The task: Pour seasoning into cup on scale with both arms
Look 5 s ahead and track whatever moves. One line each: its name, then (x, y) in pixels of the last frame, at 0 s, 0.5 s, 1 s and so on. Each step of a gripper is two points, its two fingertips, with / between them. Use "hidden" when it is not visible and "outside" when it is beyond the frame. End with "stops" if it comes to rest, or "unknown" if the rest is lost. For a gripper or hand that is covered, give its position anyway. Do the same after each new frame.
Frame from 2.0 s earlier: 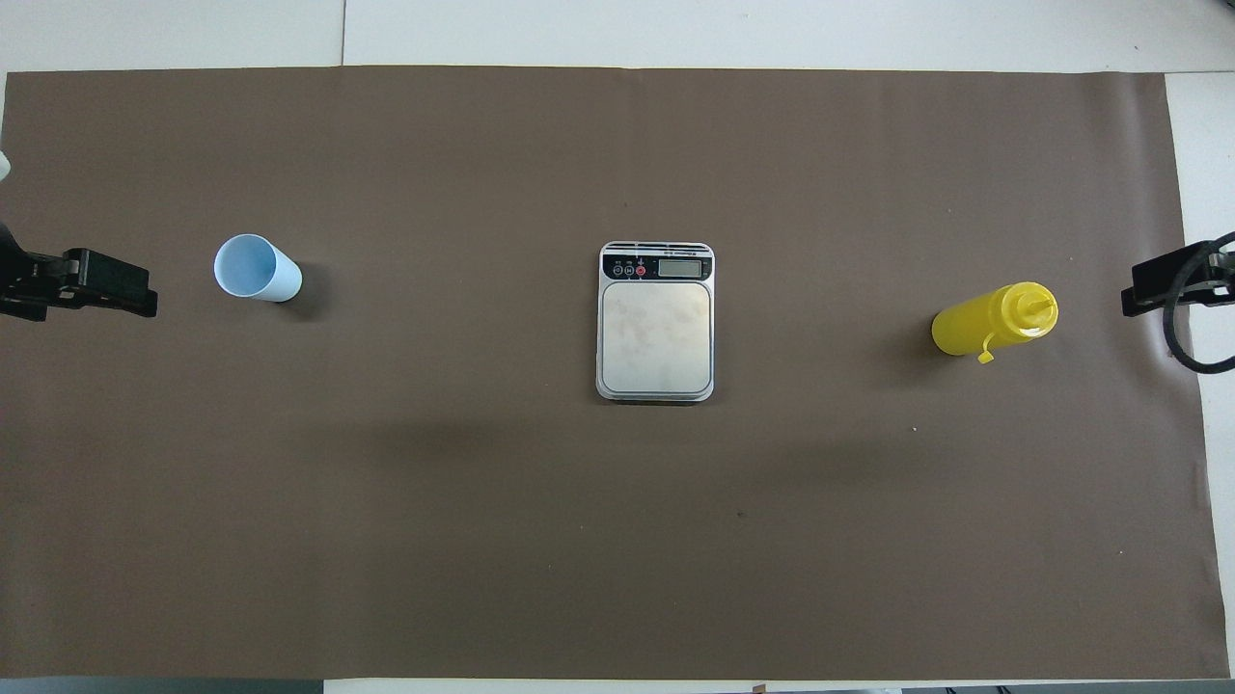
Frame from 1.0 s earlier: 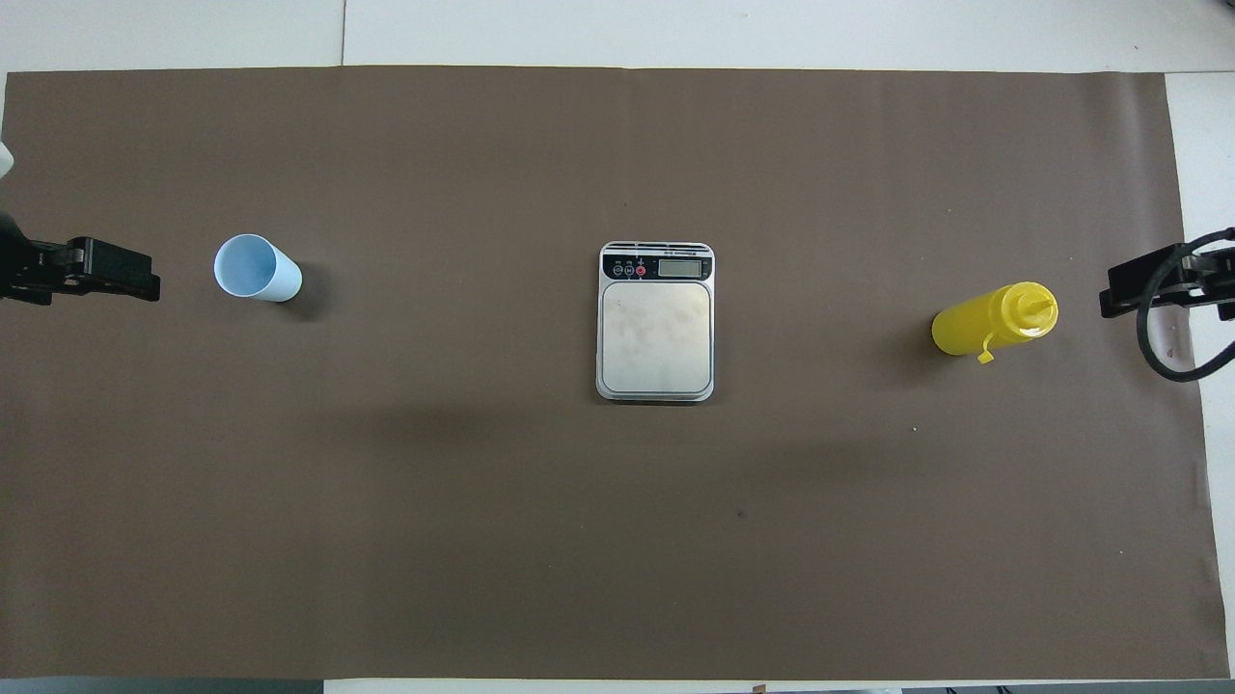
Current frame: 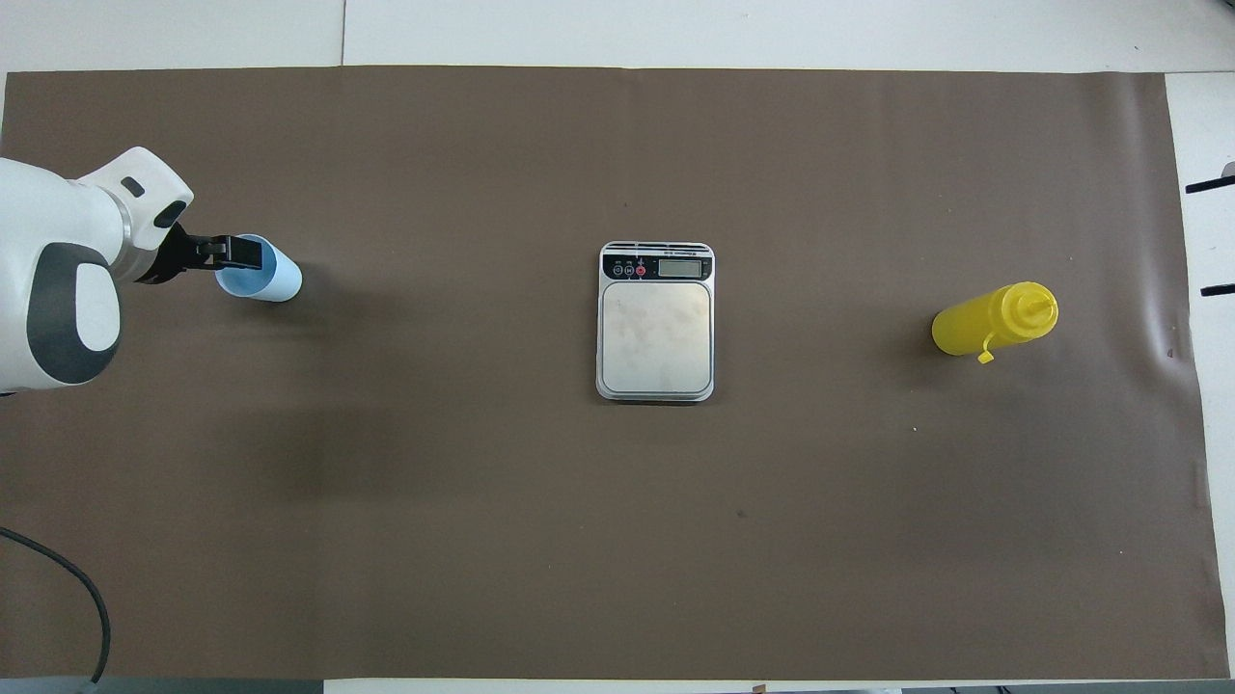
light blue cup: (257, 268) (257, 265) (298, 258) (432, 273) (585, 302) (647, 312) stops
yellow squeeze bottle: (994, 320) (994, 320) (994, 320) (994, 320) (994, 320) (994, 320) (994, 320) (993, 319) (967, 309) (901, 297) (833, 305)
robot's left gripper: (247, 255)/(176, 257) (243, 261)/(211, 265) (238, 258)/(235, 258) (456, 293)/(453, 294) (592, 310)/(589, 311) (619, 314)/(617, 314) (628, 317)/(623, 318) (649, 303)/(589, 323) (532, 296)/(454, 318) (339, 254)/(253, 273) (186, 264)/(86, 268)
robot's right gripper: (1210, 285)/(1195, 190) (1141, 283)/(1142, 202) (1081, 301)/(1082, 230) (1046, 335)/(1047, 263) (1005, 350)/(1006, 279) (988, 352)/(990, 283) (976, 356)/(979, 287) (970, 345)/(972, 298) (964, 335)/(965, 288) (891, 328)/(887, 279) (839, 333)/(830, 284)

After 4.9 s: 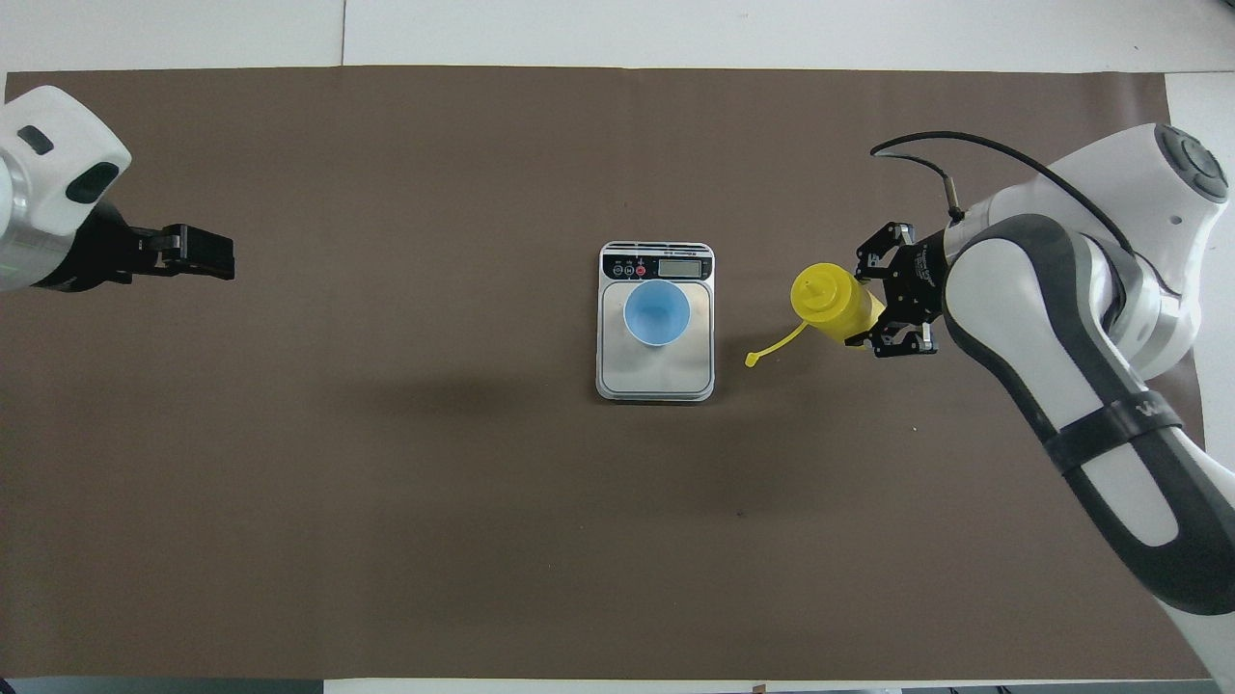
yellow squeeze bottle: (841, 307) (801, 298) (776, 285) (784, 283) (787, 283) (797, 287) (791, 294) (786, 301) (784, 307) (789, 307) (796, 301)
robot's left gripper: (210, 263)/(112, 268) (157, 274)/(52, 277) (156, 294)/(50, 295) stops
robot's right gripper: (850, 335)/(841, 287) (825, 320)/(813, 271) (802, 301)/(787, 252) (829, 307)/(811, 259) (851, 309)/(833, 261) (849, 313)/(835, 264) (830, 308)/(817, 261) (825, 314)/(811, 268) (819, 322)/(805, 277) (824, 321)/(810, 277) (828, 314)/(814, 269)

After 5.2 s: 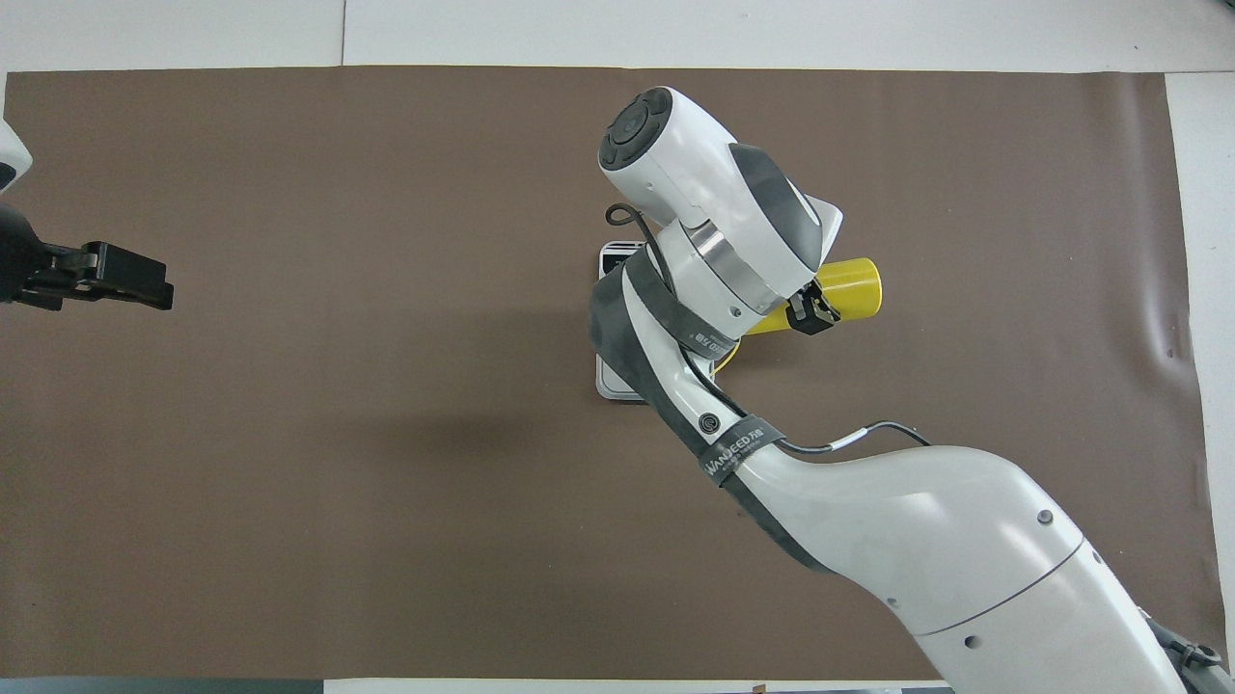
yellow squeeze bottle: (799, 299) (823, 295) (918, 276) (1086, 256) (1137, 249) (1069, 277) (1000, 327) (987, 338) stops
robot's right gripper: (830, 313)/(815, 268) (839, 312)/(823, 267) (952, 299)/(925, 249) (1133, 302)/(1102, 244) (1123, 292)/(1117, 232) (1016, 302)/(1018, 248) (967, 353)/(969, 305) (961, 361)/(965, 314) (971, 368)/(979, 309) (1060, 377)/(1062, 302) (1216, 355)/(1201, 262)

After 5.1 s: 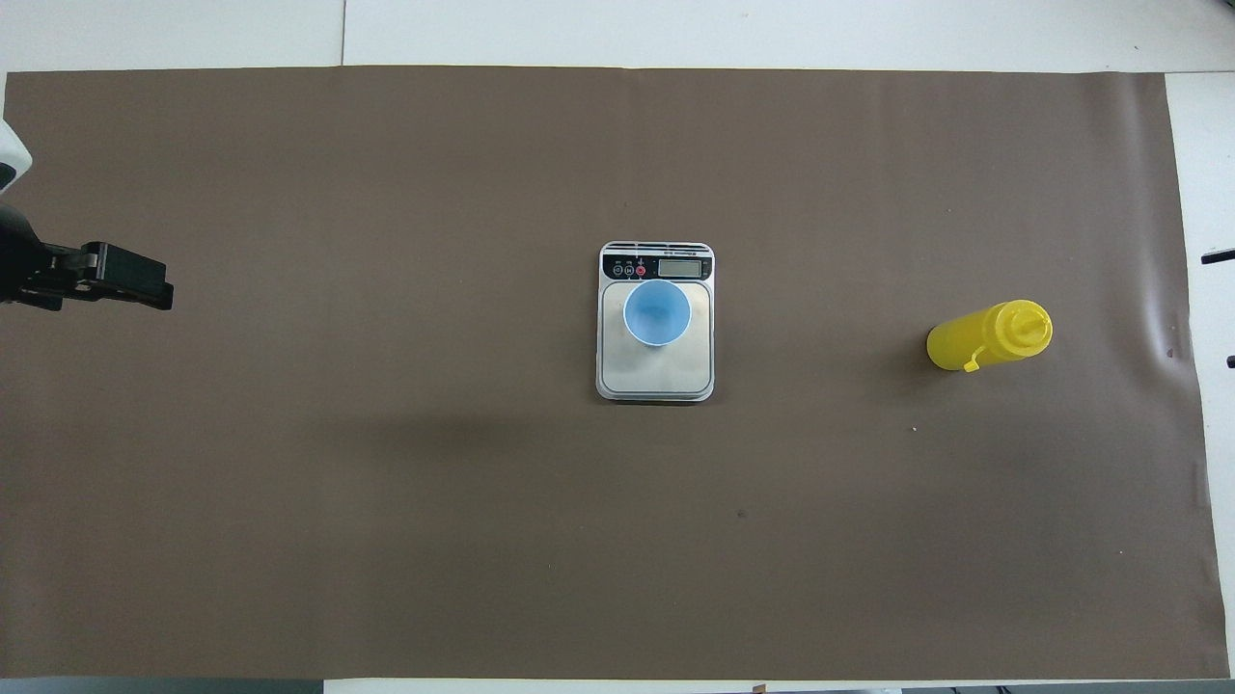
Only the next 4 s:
robot's right gripper: (1232, 356)/(1208, 261) (1183, 347)/(1125, 256) (1209, 349)/(1117, 284) (1224, 340)/(1109, 311) outside/(1136, 319) (1228, 342)/(1116, 321) outside/(1126, 320) outside/(1159, 328) outside/(1145, 309)

